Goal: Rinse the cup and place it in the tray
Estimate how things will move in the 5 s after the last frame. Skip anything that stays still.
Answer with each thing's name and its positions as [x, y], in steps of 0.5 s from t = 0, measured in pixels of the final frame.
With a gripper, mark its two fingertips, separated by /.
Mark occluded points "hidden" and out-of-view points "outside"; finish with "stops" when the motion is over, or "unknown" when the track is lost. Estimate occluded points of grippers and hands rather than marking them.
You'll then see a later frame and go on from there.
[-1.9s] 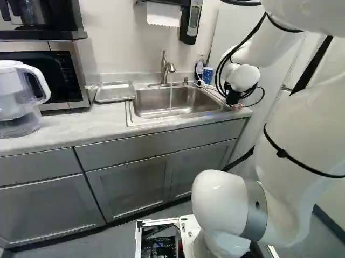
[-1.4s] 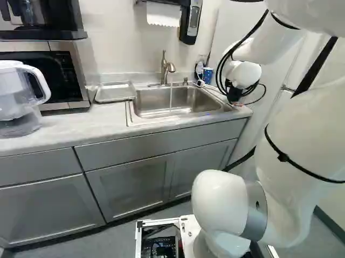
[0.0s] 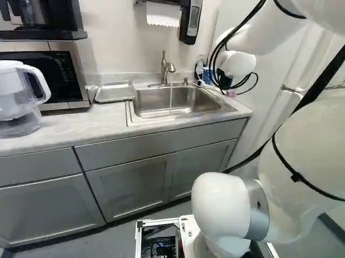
dark plastic cup: [227, 78] [215, 81] [201, 85] [191, 89] [185, 93] [181, 94] [177, 94] stops
black robot gripper: [219, 73]/[235, 75] [208, 75]/[223, 77] [195, 79]/[210, 81] [185, 83]/[200, 86] [179, 86]/[194, 90] [174, 88]/[189, 90] [170, 88]/[185, 89] [169, 88]/[185, 87] stops

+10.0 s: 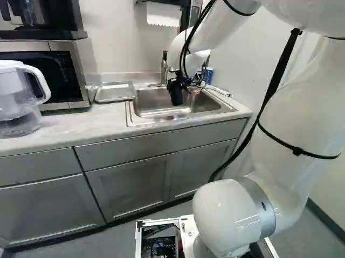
dark plastic cup: [176, 92] [176, 92] [176, 92] [168, 92] [161, 91] [156, 85] [155, 75] [151, 67] [150, 64] stops
black robot gripper: [168, 88]/[183, 85] [168, 88]/[183, 85] [168, 88]/[183, 85] [160, 88]/[175, 85] [153, 86]/[168, 83] [148, 81]/[163, 77] [147, 71]/[162, 68] [143, 62]/[159, 60] [141, 59]/[158, 58] [141, 56]/[159, 59] [142, 54]/[159, 61]

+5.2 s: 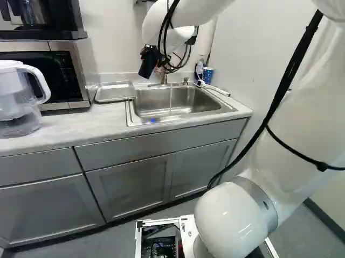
black robot gripper: [143, 53]/[158, 62] [144, 52]/[158, 64] [146, 51]/[157, 67] [148, 51]/[155, 69] [151, 51]/[154, 70] [154, 51]/[152, 71] [156, 53]/[150, 71] [156, 53]/[150, 71] [154, 51]/[152, 71] [151, 51]/[154, 70] [148, 51]/[156, 68]

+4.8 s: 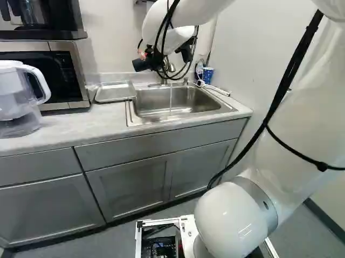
dark plastic cup: [146, 63] [147, 64] [148, 64] [148, 64] [149, 64] [150, 64] [147, 64] [139, 63] [129, 63] [123, 64] [120, 66]
black robot gripper: [149, 51]/[155, 69] [147, 51]/[156, 67] [145, 52]/[158, 65] [143, 53]/[159, 62] [142, 55]/[159, 60] [141, 57]/[159, 59] [138, 57]/[156, 58] [130, 57]/[148, 57] [121, 57]/[138, 56] [114, 59]/[132, 57] [111, 62]/[128, 60]

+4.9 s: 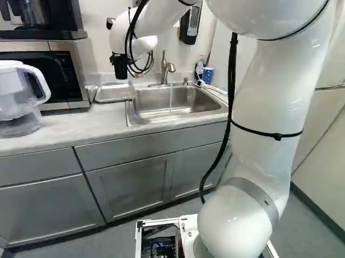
dark plastic cup: [120, 65] [120, 70] [121, 75] [121, 80] stops
black robot gripper: [111, 61]/[128, 59] [112, 66]/[129, 64] [113, 72]/[129, 69] [111, 76]/[131, 73] [107, 77]/[135, 73] [106, 74]/[135, 70] [106, 70]/[135, 66] [105, 62]/[134, 58] [107, 55]/[136, 52] [116, 50]/[146, 47] [125, 45]/[155, 42]

